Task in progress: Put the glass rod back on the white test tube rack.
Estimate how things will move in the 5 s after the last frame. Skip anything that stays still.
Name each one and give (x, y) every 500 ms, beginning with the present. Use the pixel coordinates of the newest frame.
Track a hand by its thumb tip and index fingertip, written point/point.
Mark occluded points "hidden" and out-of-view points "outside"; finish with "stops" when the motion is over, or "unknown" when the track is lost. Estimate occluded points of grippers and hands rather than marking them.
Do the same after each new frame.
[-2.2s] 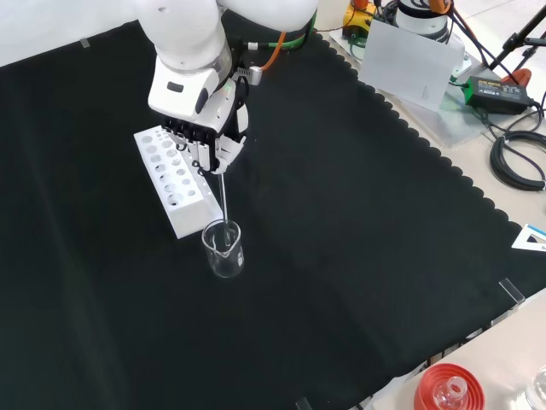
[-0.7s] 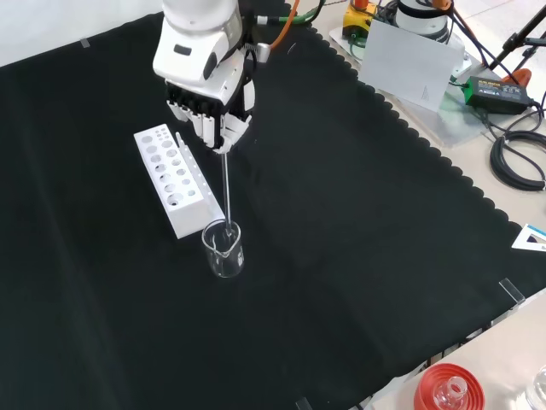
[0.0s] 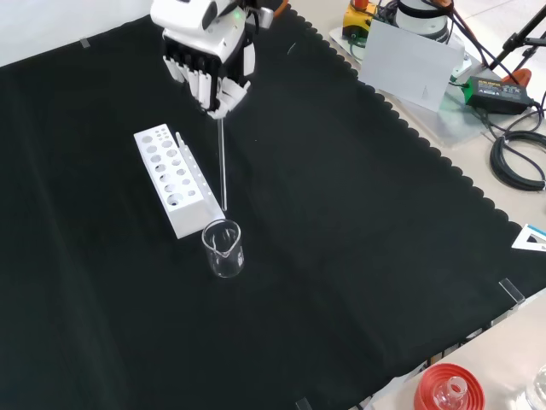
glass rod: (222, 144) (207, 119) (185, 100) (165, 86) (154, 80) (150, 81) (148, 90) (142, 98) (142, 98) (147, 101) (150, 106)
white five-fingered robot hand: (223, 112)/(213, 114) (207, 85)/(197, 88) (185, 65)/(176, 68) (164, 52)/(155, 55) (151, 47)/(142, 50) (147, 48)/(137, 52) (145, 59)/(135, 63) (139, 68)/(130, 73) (138, 69)/(129, 73) (143, 71)/(134, 76) (146, 76)/(136, 80)

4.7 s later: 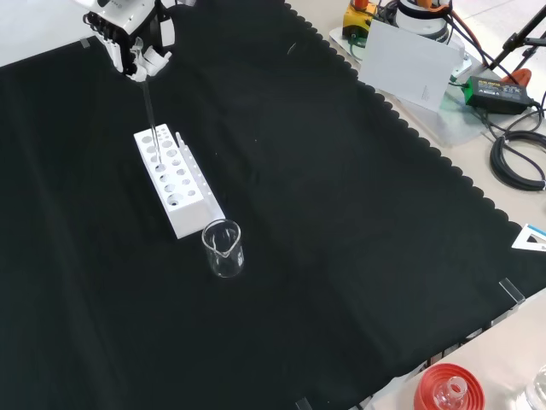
glass rod: (149, 103) (150, 108) (150, 116) (151, 127) (151, 137) (151, 143) (151, 147) (151, 150) (151, 151) stops
white five-fingered robot hand: (146, 73)/(136, 78) (146, 78)/(136, 82) (146, 86)/(137, 90) (147, 96)/(137, 101) (147, 106)/(138, 111) (147, 112)/(138, 117) (146, 116)/(137, 121) (145, 119)/(136, 125) (145, 120)/(135, 126) (148, 116)/(130, 128) (152, 104)/(113, 124)

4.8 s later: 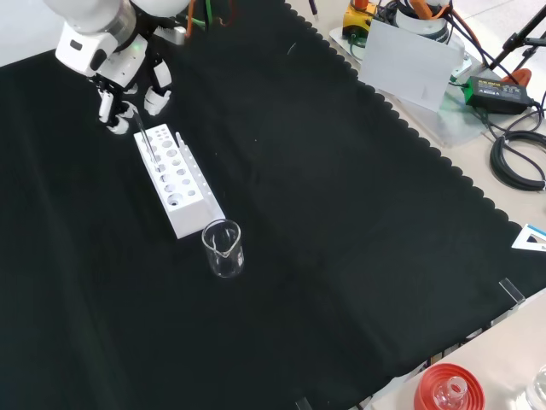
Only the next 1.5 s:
white five-fingered robot hand: (151, 109)/(120, 130) (153, 96)/(102, 116) (155, 83)/(83, 103) (155, 70)/(75, 88)

